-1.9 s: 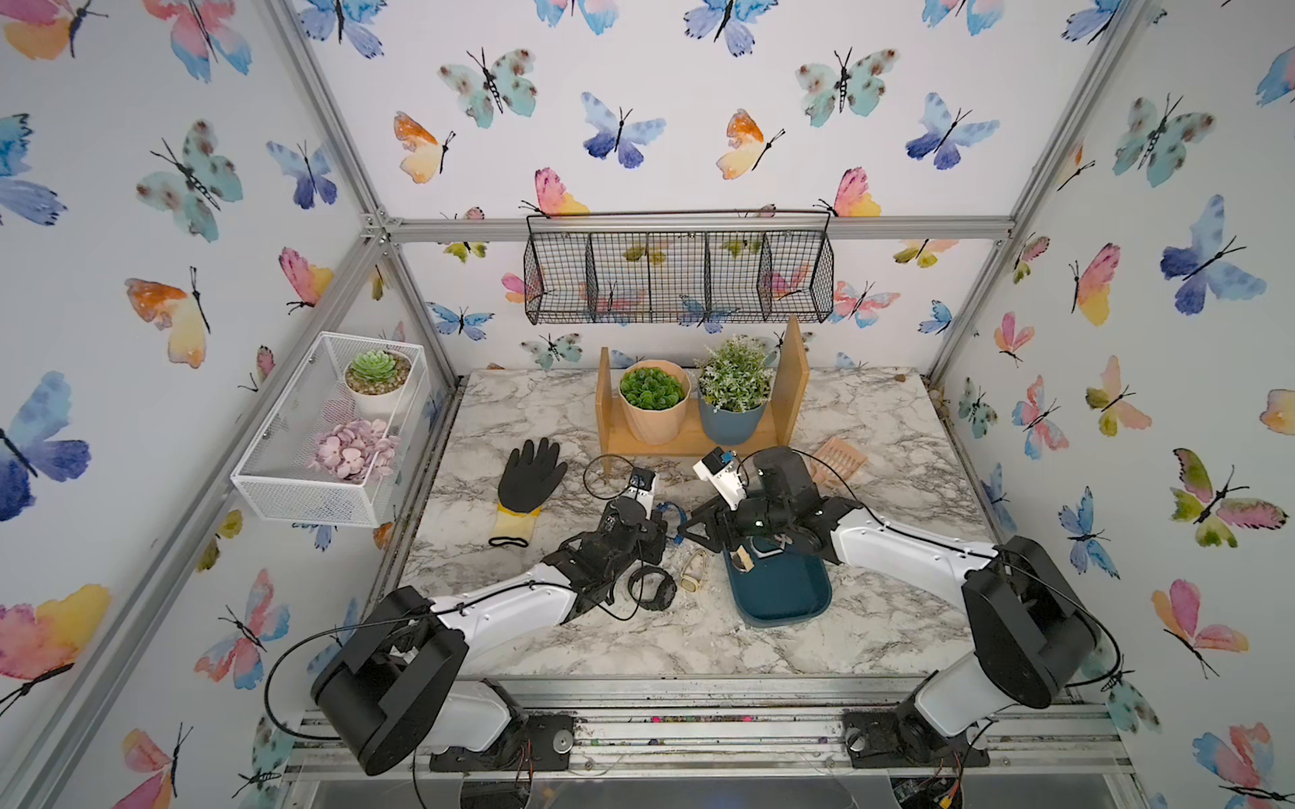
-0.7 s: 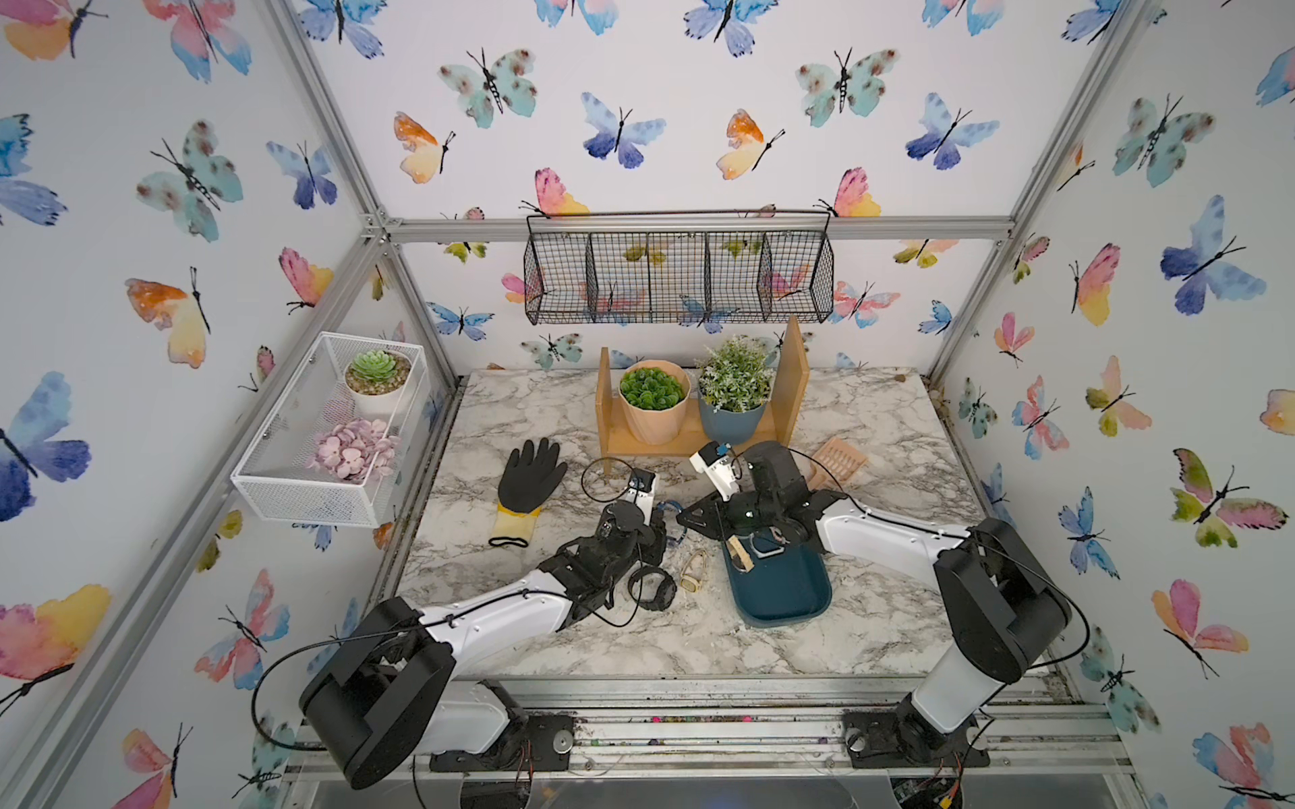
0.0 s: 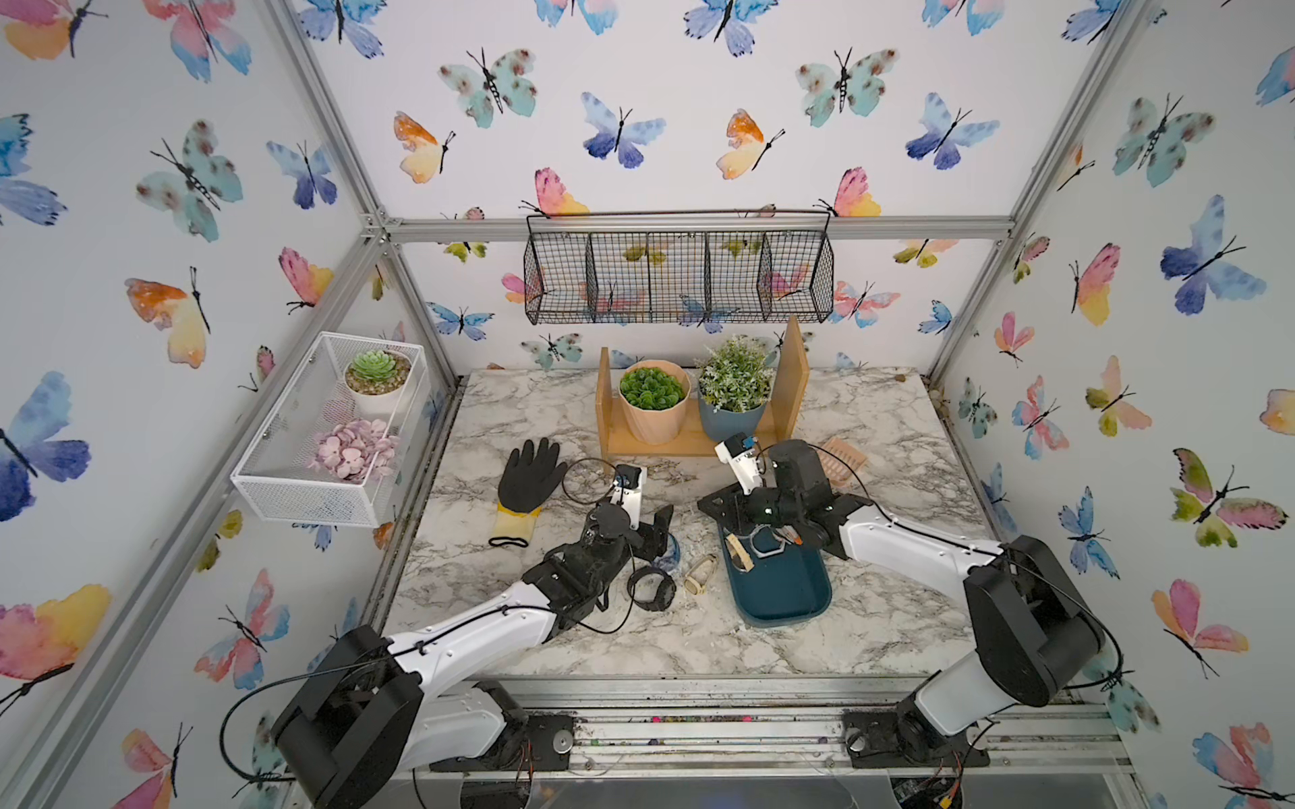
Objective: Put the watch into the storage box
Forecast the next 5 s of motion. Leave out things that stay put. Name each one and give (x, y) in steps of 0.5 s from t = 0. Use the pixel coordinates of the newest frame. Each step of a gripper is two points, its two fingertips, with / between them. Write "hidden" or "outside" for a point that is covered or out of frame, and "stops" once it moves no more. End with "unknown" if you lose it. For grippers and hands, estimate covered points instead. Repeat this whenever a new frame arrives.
blue watch: (666, 550) (662, 546) (662, 546) (662, 548) (662, 535) (669, 526) (674, 529) (690, 523) (720, 508) (740, 525) (743, 528)
left gripper: (625, 500)/(670, 508) (619, 502)/(658, 508) (641, 529)/(659, 541) (650, 542)/(660, 550) (652, 533)/(660, 537) (657, 521)/(666, 525) (660, 519)/(671, 527) (657, 512)/(675, 524) (652, 503)/(677, 515) (646, 503)/(673, 515) (635, 540)/(660, 558)
right gripper: (698, 506)/(708, 496) (706, 508)/(716, 498) (708, 511)/(718, 499) (707, 513)/(717, 501) (695, 514)/(705, 502) (681, 520)/(690, 507) (679, 522)/(685, 513) (692, 517)/(696, 511) (717, 512)/(723, 506) (750, 527)/(754, 520) (753, 535)/(757, 525)

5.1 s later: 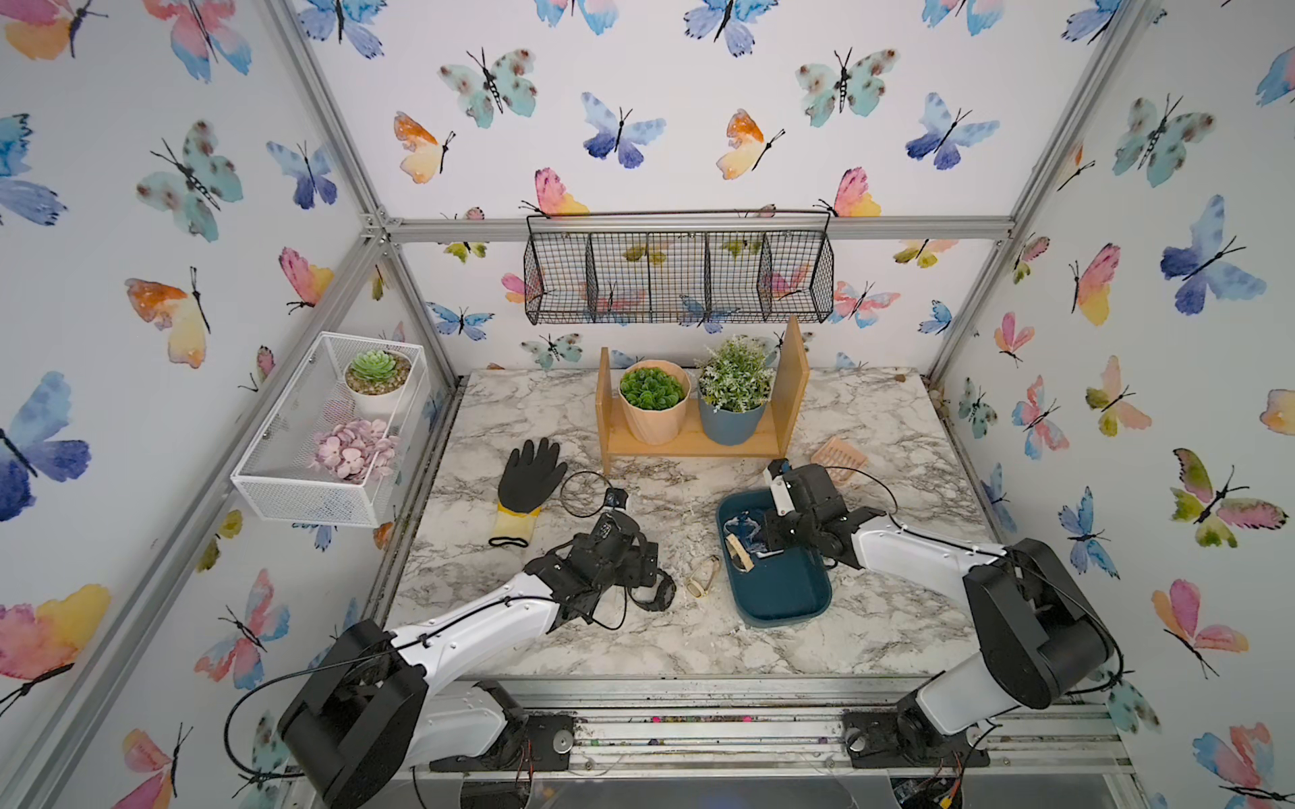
black watch: (652, 589) (652, 589) (652, 589) (653, 589) (660, 584) (679, 566) (682, 566) (682, 563) (682, 558) (686, 540) (712, 526)
left gripper: (633, 546)/(658, 564) (637, 563)/(656, 582) (635, 572)/(650, 587) (635, 580)/(645, 587) (644, 577)/(652, 581) (660, 554)/(669, 558) (663, 552)/(672, 556) (662, 550)/(670, 554) (657, 541)/(674, 549) (637, 532)/(678, 544) (630, 540)/(674, 550)
right gripper: (753, 536)/(757, 526) (756, 534)/(762, 512) (761, 525)/(768, 501) (756, 524)/(764, 500) (743, 528)/(754, 503) (698, 540)/(716, 518) (681, 549)/(698, 527) (678, 543)/(690, 531) (679, 536)/(685, 530) (688, 524)/(694, 518) (717, 513)/(723, 507)

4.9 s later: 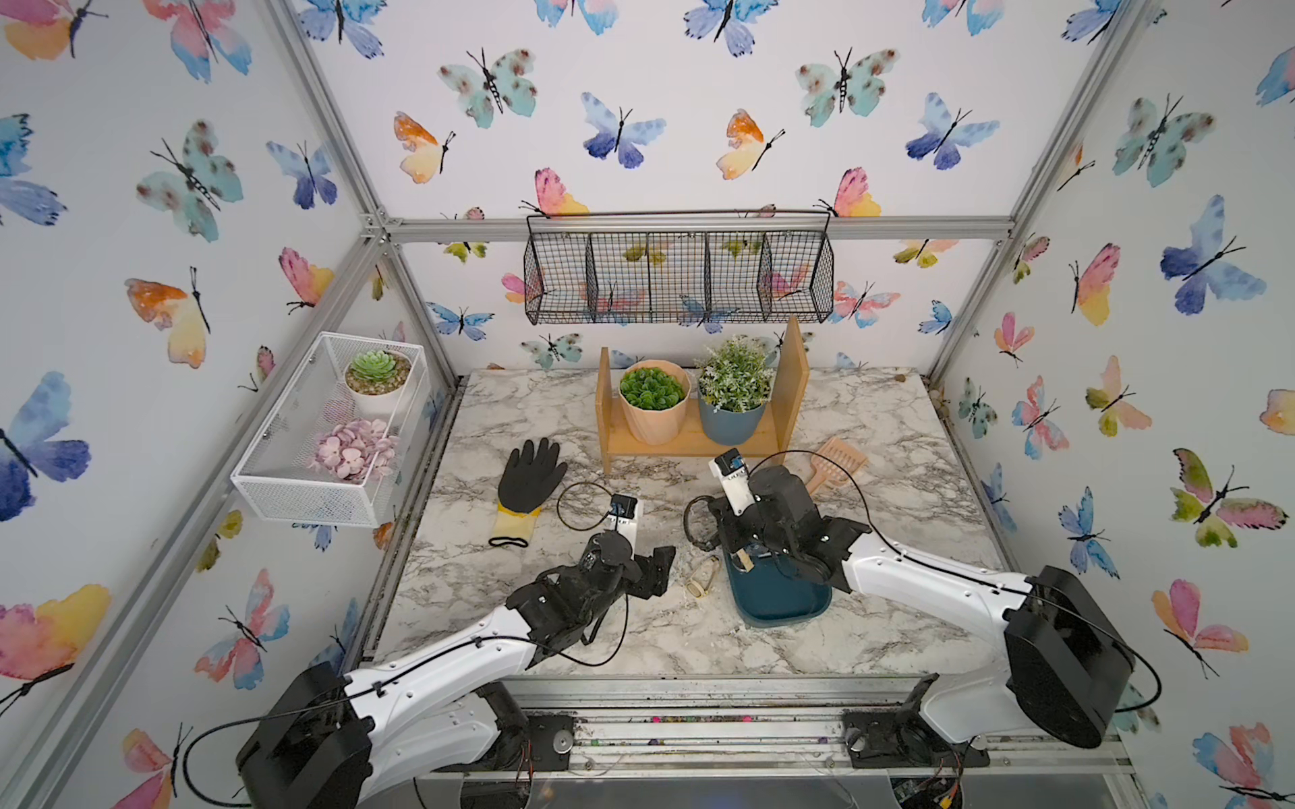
black watch: (704, 524) (761, 536) (777, 562) (783, 574) stops
left gripper: (629, 540)/(674, 550) (633, 540)/(677, 552) (642, 541)/(682, 554) (656, 542)/(689, 557) (669, 547)/(695, 563) (684, 555)/(702, 573) (688, 562)/(702, 578) (693, 567)/(702, 578) (694, 567)/(701, 574) (679, 552)/(687, 556) (677, 551)/(685, 555)
right gripper: (710, 512)/(716, 506) (764, 524)/(770, 518) (786, 551)/(791, 544) (792, 559)/(798, 548) (785, 555)/(796, 538) (771, 528)/(793, 510) (773, 526)/(794, 510) (771, 526)/(792, 510) (770, 526)/(790, 510) (758, 527)/(779, 509) (715, 538)/(736, 520)

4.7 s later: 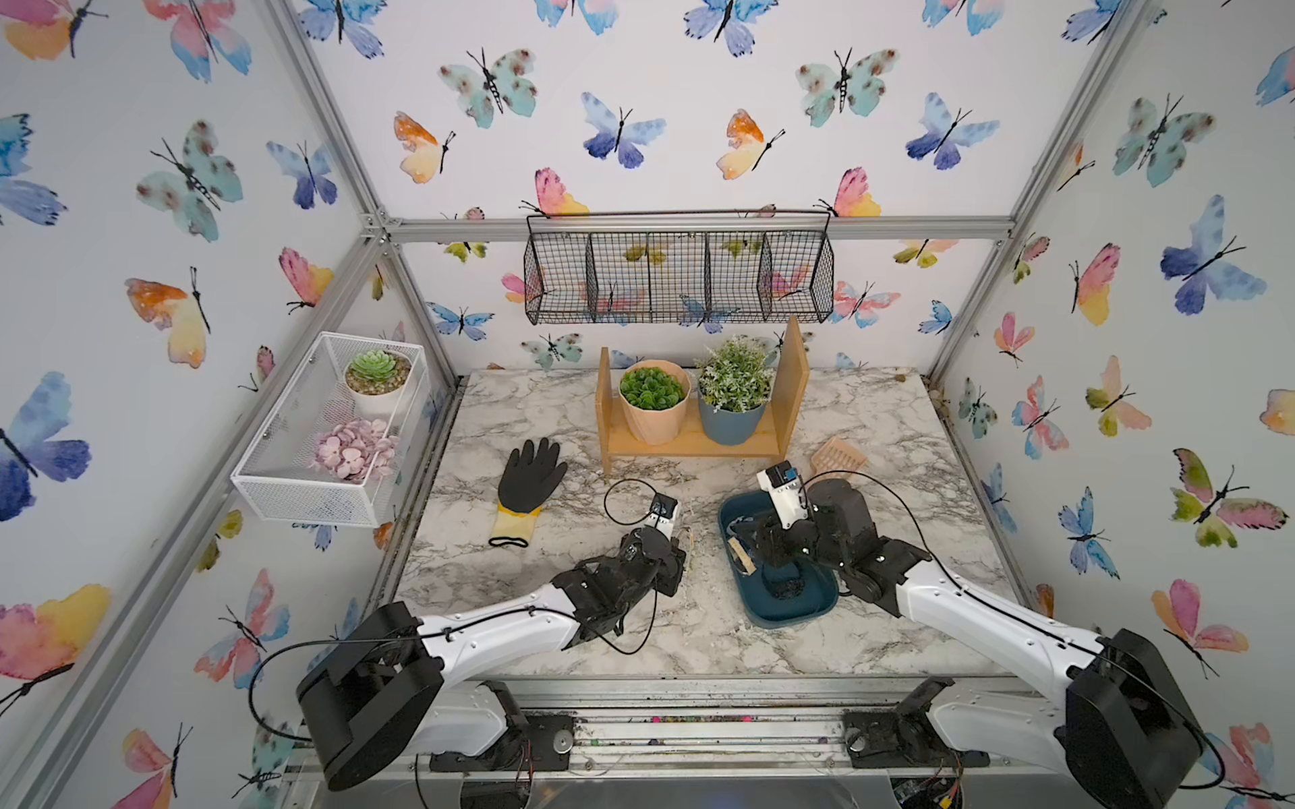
beige and gold watch: hidden hidden hidden hidden (707, 527) (739, 540) (751, 562) (755, 585) (760, 597) stops
left gripper: (674, 550)/(682, 554) (679, 551)/(687, 555) (680, 553)/(688, 557) (651, 541)/(691, 550) (616, 524)/(692, 539) (609, 525)/(684, 539) (604, 524)/(679, 537) (599, 521)/(674, 533) (547, 511)/(622, 512) (480, 505)/(553, 490) (464, 518)/(534, 500)
right gripper: (732, 534)/(755, 516) (703, 541)/(723, 523) (684, 544)/(698, 530) (692, 532)/(699, 526) (709, 521)/(715, 515) (742, 536)/(748, 530) (753, 556)/(761, 548) (753, 573)/(764, 563) (770, 533)/(790, 523) (802, 474)/(831, 466) (838, 478)/(875, 480)

